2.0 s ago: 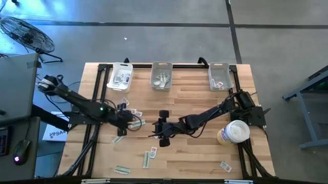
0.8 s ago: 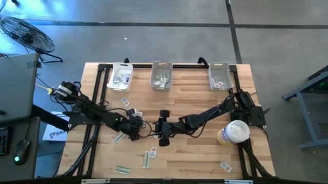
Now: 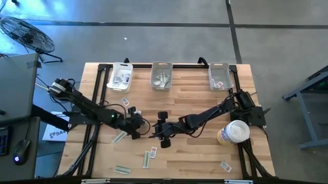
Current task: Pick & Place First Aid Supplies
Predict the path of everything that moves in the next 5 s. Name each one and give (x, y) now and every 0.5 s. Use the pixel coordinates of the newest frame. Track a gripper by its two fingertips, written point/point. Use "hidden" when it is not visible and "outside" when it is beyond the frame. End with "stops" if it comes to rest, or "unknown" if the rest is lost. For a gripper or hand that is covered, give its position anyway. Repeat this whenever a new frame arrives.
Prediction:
green and white wrapped bandage: (139, 124) (144, 125) (147, 126) (148, 126) (149, 127) hidden hidden hidden (160, 105) (161, 87) hidden
robot's left gripper: (145, 122)/(145, 122) (143, 124)/(143, 124) (147, 124)/(147, 127) (149, 124)/(149, 128) (149, 122)/(149, 122) (155, 126)/(155, 126) (156, 126)/(156, 126) (156, 128)/(156, 128) (154, 126)/(153, 130) (140, 109)/(140, 115) (138, 106)/(140, 111)
robot's right gripper: (152, 134)/(152, 128) (151, 130)/(151, 122) (151, 129)/(151, 122) (152, 131)/(152, 124) (154, 130)/(154, 122) (157, 126)/(157, 120) (155, 131)/(155, 125) (155, 129)/(155, 127) (158, 123)/(158, 123) (166, 86)/(166, 86) (164, 78)/(164, 78)

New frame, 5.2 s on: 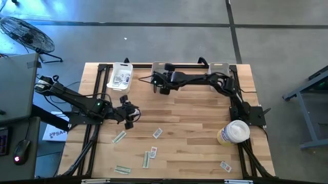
green and white wrapped bandage: (147, 159) (147, 159) (147, 159) (147, 159) (146, 159) (146, 159) (152, 152) hidden hidden hidden hidden
robot's right gripper: (165, 77)/(165, 77) (164, 80)/(164, 77) (150, 122)/(150, 118) (149, 150)/(147, 146) (146, 156)/(144, 152) (147, 157)/(144, 154) (151, 144)/(150, 140) (154, 148)/(152, 145) (154, 149)/(152, 145) (154, 148)/(153, 146) (152, 145)/(152, 145)

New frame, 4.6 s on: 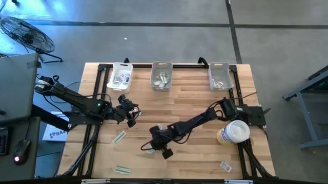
green and white wrapped bandage: (119, 137) (119, 137) (119, 137) (119, 137) (119, 137) (119, 137) (119, 137) (119, 137) (119, 137) (126, 135) (135, 132)
robot's left gripper: (138, 105)/(141, 111) (138, 106)/(141, 111) (138, 109)/(140, 114) (136, 109)/(138, 114) (137, 109)/(139, 114) (137, 109)/(139, 114) (135, 111)/(137, 116) (124, 130)/(125, 135) (121, 134)/(122, 136) (132, 133)/(132, 133) (138, 130)/(138, 130)
robot's right gripper: (153, 147)/(153, 147) (153, 139)/(153, 139) (157, 108)/(157, 108) (154, 92)/(154, 92) (151, 77)/(151, 77) (157, 81)/(158, 80) (152, 90)/(153, 86) (154, 120)/(154, 116) (155, 124)/(154, 119) stops

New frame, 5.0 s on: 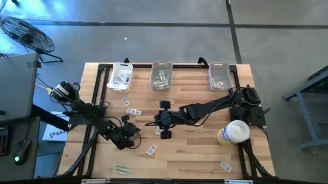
green and white wrapped bandage: (135, 131) (144, 127) (147, 125) (148, 125) (149, 126) hidden hidden (161, 77) (161, 78) stops
robot's left gripper: (139, 130)/(139, 130) (147, 121)/(147, 121) (149, 120)/(149, 120) (149, 121)/(149, 121) (148, 118)/(149, 120) (140, 114)/(142, 120) (137, 118)/(140, 124) (139, 119)/(141, 125) (141, 120)/(144, 126) (137, 142)/(136, 149) (125, 160)/(123, 168)
robot's right gripper: (154, 123)/(154, 118) (154, 124)/(154, 119) (149, 125)/(151, 120) (149, 123)/(150, 120) (151, 125)/(151, 125) (156, 107)/(156, 107) (161, 77)/(161, 77) (164, 78)/(164, 78) (161, 78)/(164, 76) (158, 92)/(160, 88) (158, 106)/(159, 102)

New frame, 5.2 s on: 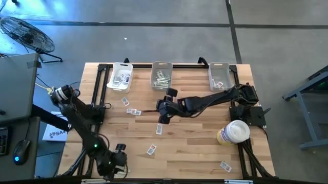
green and white wrapped bandage: (122, 170) (122, 170) (122, 170) (122, 170) hidden (126, 166) (133, 153) (142, 134) (144, 126) stops
robot's left gripper: (126, 164)/(124, 172) (125, 165)/(123, 172) (129, 160)/(127, 167) (130, 164)/(128, 171) (137, 153)/(136, 160) (136, 155)/(135, 162) (135, 151)/(134, 158) (142, 126)/(143, 131) (141, 117)/(144, 123) (128, 112)/(131, 119) (127, 109)/(130, 115)
robot's right gripper: (159, 105)/(160, 101) (158, 102)/(160, 98) (158, 101)/(159, 97) (158, 101)/(159, 97) (156, 102)/(158, 98) (156, 107)/(157, 102) (156, 106)/(157, 102) (154, 112)/(154, 108) (154, 124)/(154, 119) (140, 128)/(140, 124) (136, 131)/(136, 126)

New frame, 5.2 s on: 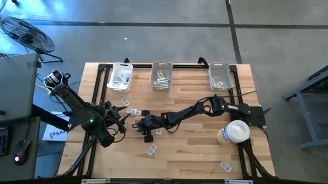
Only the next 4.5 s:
green and white wrapped bandage: (142, 126) (142, 126) hidden hidden hidden hidden (163, 79) stops
robot's right gripper: (137, 130)/(136, 126) (138, 126)/(138, 123) (138, 121)/(138, 121) (147, 91)/(147, 91) (154, 79)/(154, 79) (155, 80)/(156, 77) (165, 106)/(165, 102) (165, 136)/(164, 132) (157, 127)/(157, 123) (157, 128)/(156, 125)

